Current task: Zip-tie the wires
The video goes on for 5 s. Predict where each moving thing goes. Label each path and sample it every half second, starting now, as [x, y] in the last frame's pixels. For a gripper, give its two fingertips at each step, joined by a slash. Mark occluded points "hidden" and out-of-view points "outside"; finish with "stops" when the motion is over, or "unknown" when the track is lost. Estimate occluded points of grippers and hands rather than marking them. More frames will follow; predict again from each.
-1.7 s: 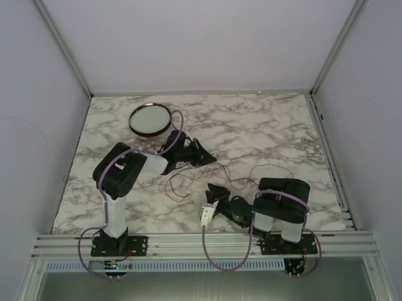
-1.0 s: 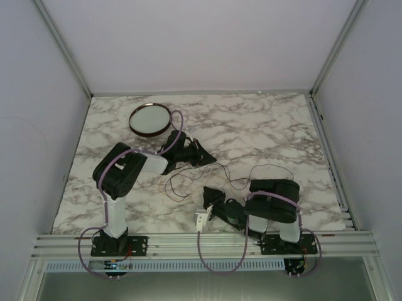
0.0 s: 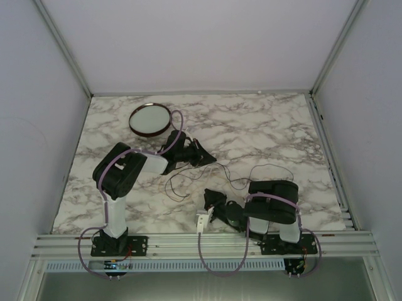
robot's right gripper: [204, 193]/[205, 189] [209, 189]/[210, 183] [210, 185]/[212, 178] [211, 175]/[218, 166] [209, 173]/[221, 158] [212, 188]/[216, 176] [201, 188]/[202, 180] [203, 188]/[204, 180] [203, 190]/[204, 184] [198, 192]/[199, 186] [196, 193]/[196, 191]

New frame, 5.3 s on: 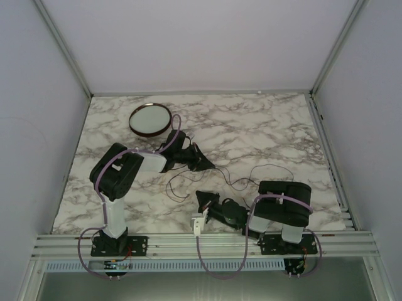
bundle of thin wires: [225, 181] [224, 181] [224, 183] [223, 185] [223, 187] [223, 188] stops
robot's left gripper: [214, 166]/[214, 166] [212, 166]/[212, 166] [212, 165]/[212, 165] [209, 163]/[209, 163] [205, 164]/[205, 164] [201, 161]/[201, 161] [203, 160]/[203, 161] [204, 164]/[204, 164] stops
robot's right gripper: [195, 193]/[195, 192] [195, 190]/[195, 190] [198, 182]/[198, 181] [201, 185]/[201, 184] [205, 188]/[205, 187] [201, 187]/[201, 187] [203, 188]/[203, 188] [206, 190]/[206, 190] [206, 191]/[206, 191] [207, 191]/[207, 191] [206, 188]/[206, 188]

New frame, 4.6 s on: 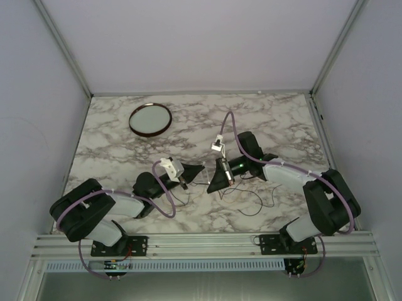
robot's right gripper: [207, 191]/[207, 191] [206, 188]/[206, 188] [206, 189]/[206, 189] [207, 189]/[207, 189] [208, 188]/[208, 188] [207, 187]/[207, 187] [207, 181]/[207, 181] [206, 180]/[206, 180] stops

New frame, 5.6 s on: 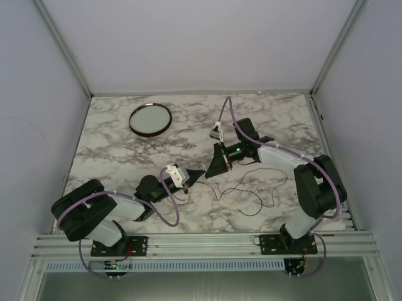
robot's right gripper: [205, 176]/[205, 176] [206, 176]/[206, 176] [207, 176]/[207, 176] [207, 174]/[207, 174] [208, 173]/[208, 173] [208, 172]/[208, 172] [208, 171]/[209, 171] [210, 168]/[212, 167] [211, 167]/[213, 166] [211, 172]/[213, 171] [209, 175]/[209, 174]

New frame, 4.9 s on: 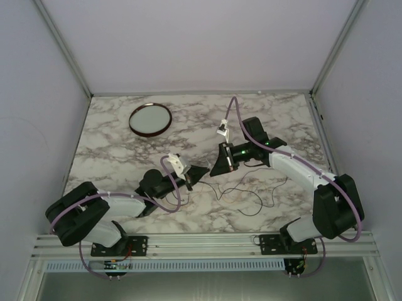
robot's left gripper: [210, 169]/[210, 169] [209, 171]/[209, 171] [209, 172]/[209, 172] [209, 171]/[209, 171] [210, 171]/[210, 171] [211, 170]/[211, 171] [211, 170]/[211, 170] [211, 170]/[211, 170] [203, 164]/[211, 174] [192, 144]/[199, 146] [200, 156]/[205, 153]
robot's right gripper: [210, 175]/[210, 175] [209, 174]/[209, 174] [207, 173]/[207, 173] [210, 168]/[212, 168] [210, 164]/[213, 162] [208, 167]/[211, 166] stops

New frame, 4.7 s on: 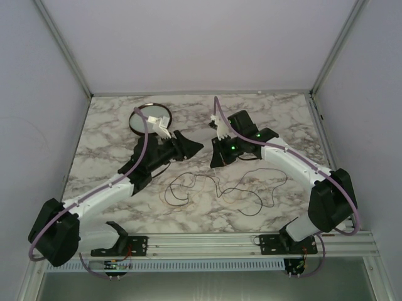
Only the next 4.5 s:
robot's left gripper: [197, 145]/[203, 145] [202, 157]/[206, 155] [205, 159]/[208, 157] [208, 161]/[210, 159] [211, 162]/[211, 161] [210, 160]/[210, 160] [204, 152]/[204, 152] [191, 131]/[192, 131] [186, 145]/[191, 141] [200, 161]/[205, 157]

